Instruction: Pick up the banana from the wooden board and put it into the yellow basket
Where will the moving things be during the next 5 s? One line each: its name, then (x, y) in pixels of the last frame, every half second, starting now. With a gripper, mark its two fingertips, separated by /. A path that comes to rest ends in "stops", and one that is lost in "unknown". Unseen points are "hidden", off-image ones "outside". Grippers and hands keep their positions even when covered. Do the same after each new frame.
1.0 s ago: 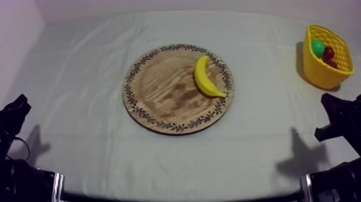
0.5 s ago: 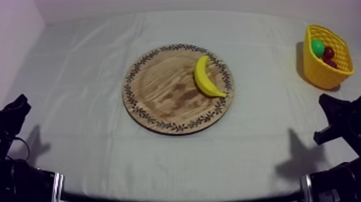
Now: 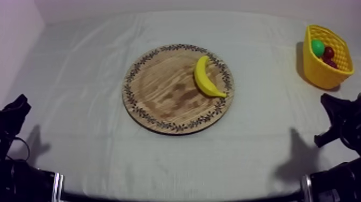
yellow banana: (205, 80) (205, 80) (205, 80) (205, 80) (205, 80) (205, 80) (205, 80) (205, 80) (209, 77) (225, 61) (261, 48)
robot's right gripper: (319, 98)/(320, 97) (342, 59)/(342, 59) (324, 2)/(324, 2) outside (228, 27)/(228, 27) (201, 44)/(234, 41) (190, 71)/(223, 64) (182, 81)/(212, 74) (188, 84)/(209, 79) (199, 71)/(212, 68) (248, 19)/(262, 20)

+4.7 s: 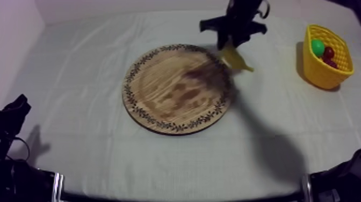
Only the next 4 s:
yellow banana: (232, 54) (280, 44) (328, 33) hidden hidden hidden hidden hidden hidden
robot's right gripper: (214, 55)/(227, 53) (275, 9)/(288, 12) (318, 23)/(330, 28) (320, 25)/(342, 37) (328, 13)/(347, 23) (342, 19)/(349, 22) (345, 50)/(345, 50) (328, 92)/(328, 92) (322, 101)/(323, 101)

